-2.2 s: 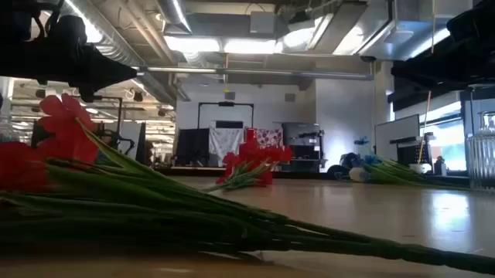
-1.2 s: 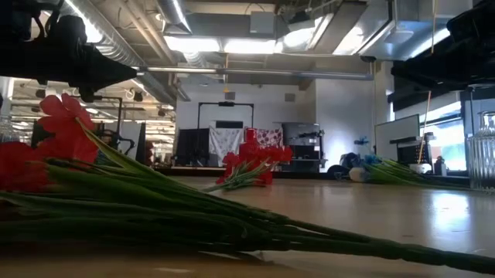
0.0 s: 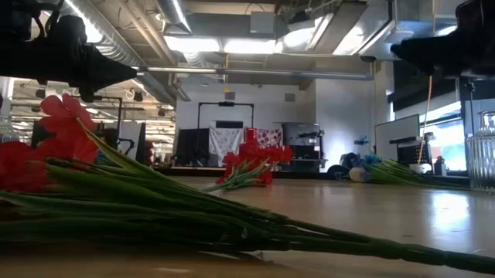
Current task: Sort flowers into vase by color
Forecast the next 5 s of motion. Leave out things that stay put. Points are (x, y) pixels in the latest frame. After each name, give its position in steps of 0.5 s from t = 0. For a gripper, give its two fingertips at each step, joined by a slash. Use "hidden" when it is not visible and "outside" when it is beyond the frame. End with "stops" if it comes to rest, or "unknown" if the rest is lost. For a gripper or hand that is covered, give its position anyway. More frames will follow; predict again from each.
red flower bunch: (250, 165) (250, 165) (250, 165) (249, 166) (247, 167) (206, 94) (230, 40) (243, 41) (245, 50) (247, 58) (247, 71)
robot's right gripper: (393, 50)/(384, 55) (348, 31)/(347, 44) (258, 82)/(270, 98) (217, 161)/(243, 178) (233, 177)/(248, 183) (204, 99)/(205, 100) (239, 34)/(240, 34) (237, 52)/(237, 52) (241, 56)/(242, 56) (240, 76)/(240, 76) (246, 90)/(252, 93)

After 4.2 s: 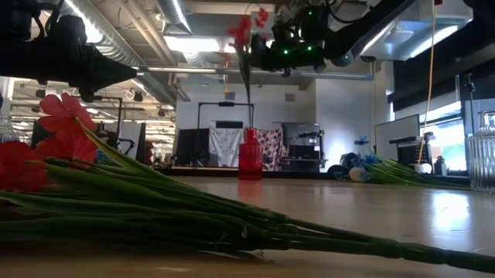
red flower bunch: (247, 51) (247, 63) (247, 76) (247, 88) (247, 88) (247, 88) (247, 88) (247, 88) (247, 88) (247, 88) (244, 87)
red flower bunch: (143, 201) (143, 201) (143, 201) (143, 201) (113, 170) (84, 139) (54, 108) (176, 66) (271, 36) (257, 51) (251, 59)
robot's right gripper: (244, 61)/(244, 61) (239, 88)/(242, 89) (257, 90)/(264, 95) (251, 51)/(254, 67) (209, 111)/(214, 133) outside/(156, 246) (116, 151)/(118, 151) (209, 38)/(210, 38) (265, 47)/(265, 48) (248, 58)/(248, 58) (241, 74)/(241, 74)

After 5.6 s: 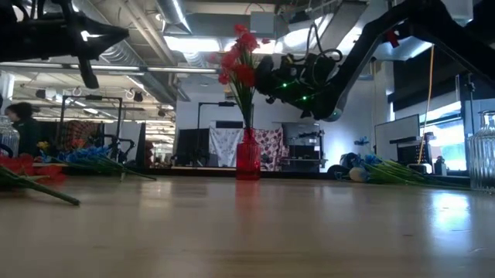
red flower bunch: (28, 176) (28, 176) (28, 176) (28, 176) (28, 176) (28, 176) (28, 176) (57, 174) (101, 170) (122, 169) (122, 169)
robot's left gripper: (127, 31)/(127, 29) (137, 24)/(137, 22) (150, 24)/(150, 23) (149, 23)/(149, 22) (149, 72)/(150, 70) (99, 116)/(101, 115) outside/(18, 146) (7, 194)/(46, 188) (125, 162)/(125, 162) (176, 104)/(176, 104) (109, 162)/(129, 155)
robot's right gripper: (240, 70)/(241, 70) (232, 79)/(232, 79) (235, 80)/(236, 83) (253, 106)/(254, 108) (286, 78)/(290, 81) (315, 51)/(320, 60) (333, 52)/(334, 64) (338, 49)/(340, 63) (331, 14)/(328, 37) outside/(340, 23) (326, 4)/(328, 37)

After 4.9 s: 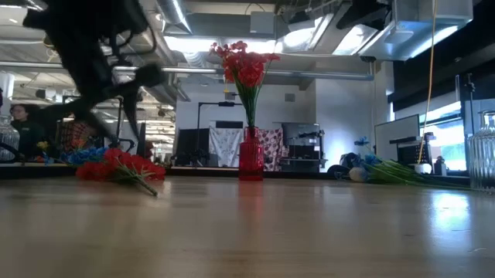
red flower bunch: (246, 78) (246, 78) (246, 78) (246, 78) (246, 78) (246, 78) (246, 78) (246, 78) (246, 78) (258, 77) (260, 78)
red flower bunch: (121, 169) (124, 169) (167, 159) (244, 19) (240, 13) (266, 12) (306, 26) (290, 45) (284, 55) (270, 73) (272, 77)
robot's left gripper: (123, 149)/(138, 143) (117, 175)/(137, 165) (168, 153)/(169, 152) (233, 23)/(233, 23) outside outside outside (170, 7)/outside (169, 10)/outside (173, 16)/(178, 6) (171, 17)/(175, 8)
robot's right gripper: (332, 5)/(333, 38) (318, 9)/(321, 39) (287, 15)/(295, 41) (240, 15)/(257, 50) (219, 1)/(227, 24) outside (304, 39)/(304, 39) (275, 58)/(275, 59) (269, 69)/(269, 69) (257, 88)/(258, 89) (262, 85)/(271, 95)

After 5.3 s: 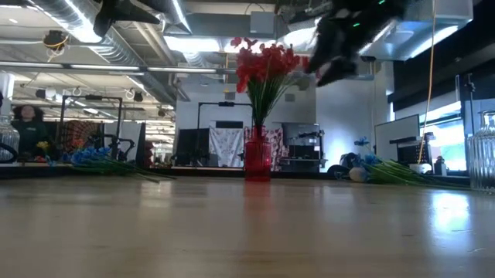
blue flower bunch: (390, 169) (390, 169) (390, 170) (389, 169) (375, 151) (362, 123) (374, 145) (387, 179) (380, 159) (379, 73) (438, 11)
robot's left gripper: (159, 20)/(163, 11) (172, 19)/(175, 9) (173, 20)/(177, 10) (173, 20)/(177, 11) (166, 9)/outside (161, 0)/outside outside outside outside outside outside
robot's right gripper: (301, 78)/(312, 88) (362, 124)/(379, 123) (370, 169)/(384, 166) (377, 169)/(382, 167) (368, 143)/(368, 143) (336, 97)/(336, 97) (364, 146)/(365, 147) (384, 183)/(386, 182) (396, 206)/(396, 202) (339, 60)/(339, 61) outside

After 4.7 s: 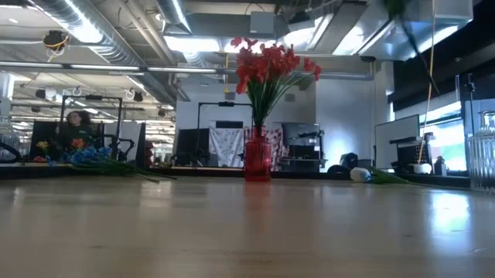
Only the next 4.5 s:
blue flower bunch: (402, 17) (462, 8) (479, 14) (464, 32) (458, 52) (463, 58) (463, 59) stops
robot's left gripper: outside outside outside outside outside (205, 6)/outside (161, 73)/(168, 68) (113, 123)/(127, 116) (104, 158)/(117, 151) (115, 163)/(117, 162)
robot's right gripper: outside outside outside (440, 29)/(440, 29) (455, 44)/(446, 57) outside/(448, 20) outside/(437, 3) outside/(428, 2) outside/(419, 7) outside/(402, 7)

